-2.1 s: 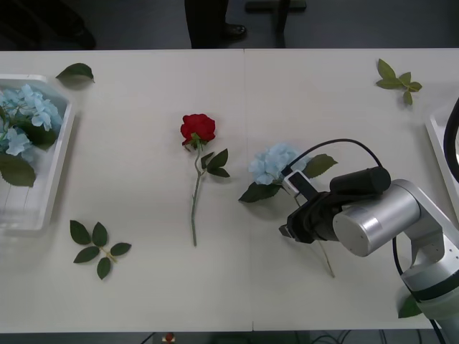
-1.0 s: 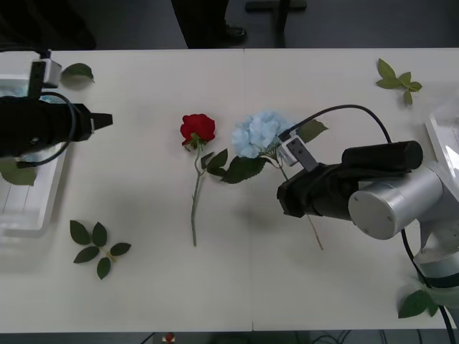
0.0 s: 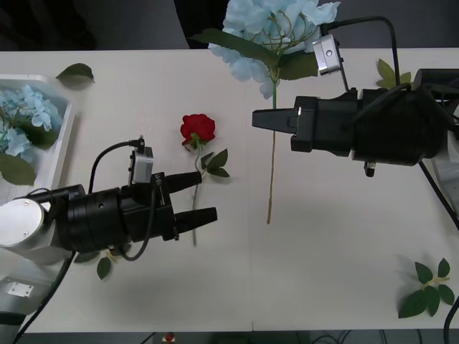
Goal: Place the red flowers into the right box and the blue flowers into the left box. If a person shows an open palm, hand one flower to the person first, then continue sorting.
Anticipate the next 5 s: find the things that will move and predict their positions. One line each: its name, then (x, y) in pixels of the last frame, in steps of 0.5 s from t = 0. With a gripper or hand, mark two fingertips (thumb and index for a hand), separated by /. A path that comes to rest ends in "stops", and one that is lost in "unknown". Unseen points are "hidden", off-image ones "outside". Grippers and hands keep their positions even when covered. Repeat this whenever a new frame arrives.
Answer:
blue hydrangea flower: (270, 77) (270, 77) (270, 77) (271, 76) (205, 64) hidden hidden hidden hidden hidden hidden
robot's left gripper: (214, 211)/(201, 178) (272, 203)/(251, 174) (290, 185)/(276, 173) (291, 176)/(291, 176) (237, 151)/(237, 151) (111, 134)/(111, 134) outside outside outside outside (90, 109)/(49, 118)
robot's right gripper: (253, 116)/(253, 116) (252, 115)/(252, 115) (252, 115)/(252, 115) (250, 116)/(253, 115) (243, 112)/(257, 110) (292, 113)/(306, 96) (344, 149)/(360, 115) (390, 165)/(399, 123) (395, 165)/(400, 119) stops

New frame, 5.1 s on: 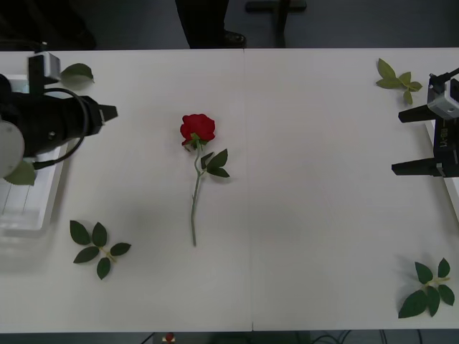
red rose: (200, 166) (200, 166) (200, 166) (194, 159) (188, 151) (173, 135) (164, 121) (192, 95) (277, 86) (325, 95) (338, 97)
human hand: outside outside outside outside outside outside (285, 60)/(263, 85) (272, 101)/(248, 124) (271, 107)/(246, 129) stops
robot's left gripper: (116, 113)/(76, 120) (197, 152)/(160, 150) (207, 158)/(171, 152) (197, 160)/(183, 157) (192, 156)/(192, 156) (176, 128)/(176, 128) (155, 118)/(155, 118) (190, 93)/(189, 93) (289, 81)/(288, 81) (349, 97)/(349, 97) (348, 97)/(347, 97)
robot's right gripper: (395, 165)/(400, 119) (394, 165)/(400, 119) (394, 166)/(400, 120) (394, 166)/(400, 120) (394, 166)/(399, 120) (393, 165)/(398, 119) (393, 165)/(397, 119) (389, 167)/(392, 123) (361, 161)/(359, 134) (331, 164)/(327, 144) (325, 167)/(322, 159)

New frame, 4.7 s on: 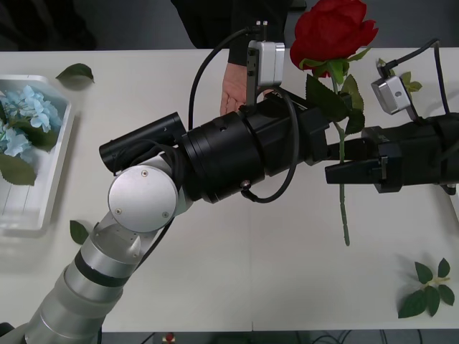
red rose: (337, 99) (339, 96) (336, 105) (355, 82) (351, 46) (331, 17) (317, 9) (308, 9) hidden hidden hidden
human hand: (269, 108)/(244, 130) (269, 109)/(244, 131) (270, 109)/(245, 131) (269, 110)/(246, 132) (279, 120)/(267, 130) (289, 111)/(304, 125) (297, 100)/(314, 123) (295, 96)/(303, 122) outside outside outside
robot's left gripper: (349, 97)/(349, 97) (347, 97)/(347, 97) (348, 106)/(327, 97) (293, 134)/(260, 112) (276, 137)/(246, 114) (276, 136)/(246, 114) (276, 136)/(246, 114) (276, 136)/(246, 114) (276, 136)/(246, 114) (236, 164)/(210, 133) (194, 159)/(174, 119)
robot's right gripper: (325, 171)/(321, 153) (324, 163)/(324, 162) (324, 162)/(324, 162) (334, 139)/(333, 139) (334, 85)/(334, 84) (305, 42)/(306, 42) (301, 36)/(304, 34) (287, 49)/(317, 20) (363, 87)/(383, 45) (422, 143)/(428, 93) (440, 163)/(440, 114)

